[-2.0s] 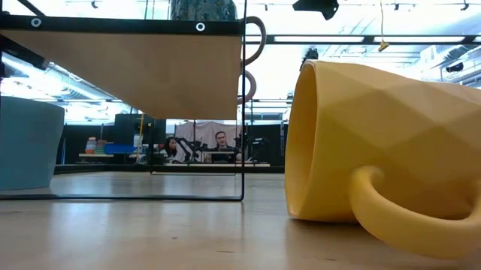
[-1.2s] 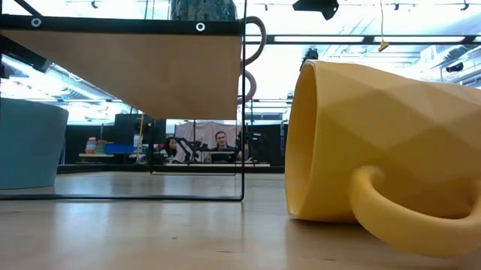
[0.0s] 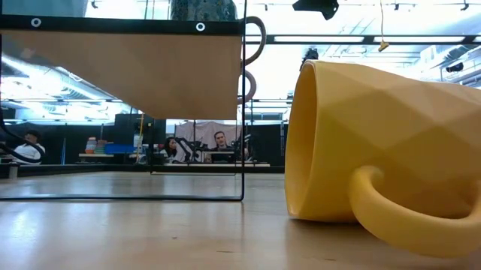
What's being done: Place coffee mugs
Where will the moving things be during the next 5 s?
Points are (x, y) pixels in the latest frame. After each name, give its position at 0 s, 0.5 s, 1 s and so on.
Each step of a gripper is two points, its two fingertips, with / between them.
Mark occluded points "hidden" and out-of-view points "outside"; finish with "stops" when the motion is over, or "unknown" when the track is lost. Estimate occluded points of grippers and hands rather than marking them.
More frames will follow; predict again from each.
light blue mug: (47, 18) (95, 11) (124, 19) (130, 28) (137, 33) stops
robot's left gripper: outside (49, 3)/outside (89, 26)/(88, 23) (96, 39)/(96, 36) (102, 38)/(101, 34) (102, 40)/(101, 31) (101, 23)/(98, 10) outside outside outside outside
robot's right gripper: outside/(295, 7) outside/(295, 7) outside/(295, 7) outside/(295, 7) outside/(295, 7) outside/(295, 7) outside/(295, 7) outside outside outside outside

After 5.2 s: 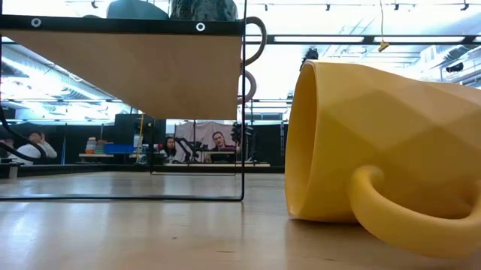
yellow faceted mug: (392, 151) (392, 151) (392, 151) (392, 151) (394, 152) (393, 152) (395, 153) (396, 153) (393, 152) (384, 144) (369, 132)
robot's left gripper: outside outside outside outside (282, 77)/(340, 21) (314, 100)/(366, 62) (322, 103)/(370, 69) (323, 107)/(374, 71) (324, 107)/(374, 71) (330, 103)/(382, 65) (344, 92)/(384, 61)
robot's right gripper: outside outside outside/(478, 8) outside/(436, 52) outside/(429, 60) outside/(428, 61) outside/(428, 61) outside/(415, 75) outside/(418, 115) (453, 120)/(395, 123) (449, 117)/(392, 121)

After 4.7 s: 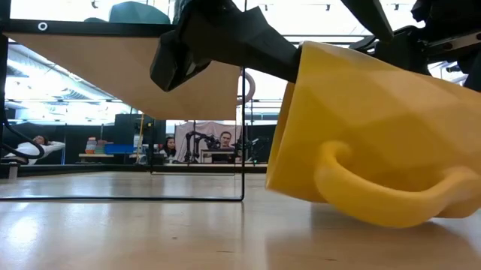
yellow faceted mug: (379, 138) (361, 127) (339, 117) (337, 82) (308, 15) hidden hidden hidden hidden hidden hidden
robot's left gripper: (337, 97)/(389, 57) (352, 86)/(376, 67) (358, 78)/(368, 70) (364, 36)/(375, 24) outside outside outside outside outside outside outside
robot's right gripper: (449, 118)/(392, 121) (447, 118)/(391, 121) (454, 114)/(395, 119) (455, 80)/(396, 91) (452, 12)/(395, 36) outside/(394, 5) stops

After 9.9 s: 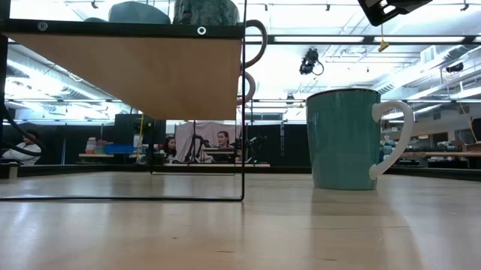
yellow faceted mug: hidden hidden hidden hidden hidden (147, 0) (119, 1) (100, 4) stops
robot's right gripper: outside/(392, 1) outside/(392, 1) outside/(392, 1) outside/(392, 1) outside stops

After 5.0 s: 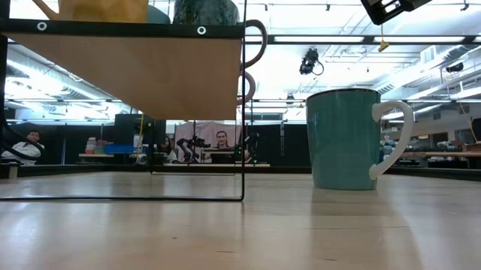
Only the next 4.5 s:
teal mug with white handle: (350, 139) (350, 139) (350, 139) (350, 139) (350, 139) (350, 139) (349, 139) (348, 137) (354, 130) (350, 106)
robot's right gripper: outside outside outside (426, 45)/(421, 65) (413, 95)/(413, 106) (395, 114)/(398, 121) (388, 136)/(392, 139) (390, 136)/(391, 137) (399, 137)/(399, 138) (393, 83)/(392, 87)

